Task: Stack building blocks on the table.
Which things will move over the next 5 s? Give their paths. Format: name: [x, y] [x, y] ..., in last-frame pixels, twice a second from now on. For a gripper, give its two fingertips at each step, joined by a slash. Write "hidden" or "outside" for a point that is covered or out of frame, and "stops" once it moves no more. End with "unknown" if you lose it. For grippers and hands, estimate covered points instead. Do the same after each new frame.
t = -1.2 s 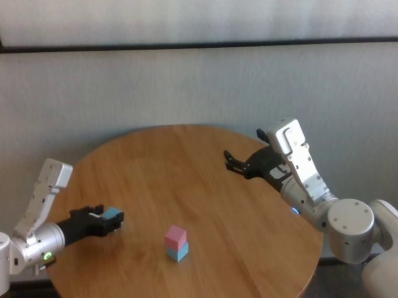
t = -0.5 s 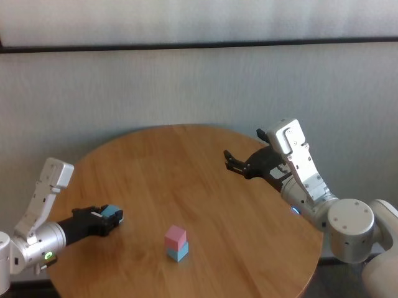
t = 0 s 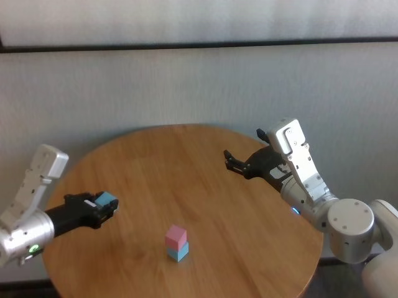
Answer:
light blue cube: [107, 204] [137, 214] [161, 221] [167, 228] [170, 226] [172, 226] [172, 225] [176, 225] stops
robot's left gripper: [113, 195]/[123, 202] [142, 200]/[151, 209] [165, 209]/[173, 220] [172, 214]/[180, 225] [177, 212]/[184, 224] [178, 212]/[185, 224] [178, 212]/[185, 224] [181, 212]/[187, 223] [182, 211]/[188, 223] [182, 211]/[189, 224] [180, 208]/[192, 228]

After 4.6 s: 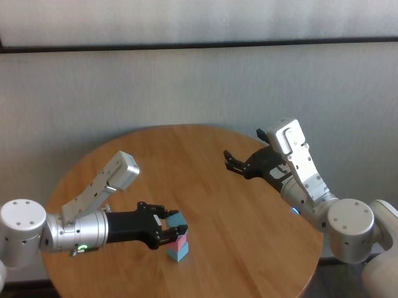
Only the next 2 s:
robot's left gripper: [181, 210]/[189, 224] [180, 207]/[192, 229] [178, 204]/[193, 232] [173, 197]/[190, 225] [150, 158]/[172, 181]

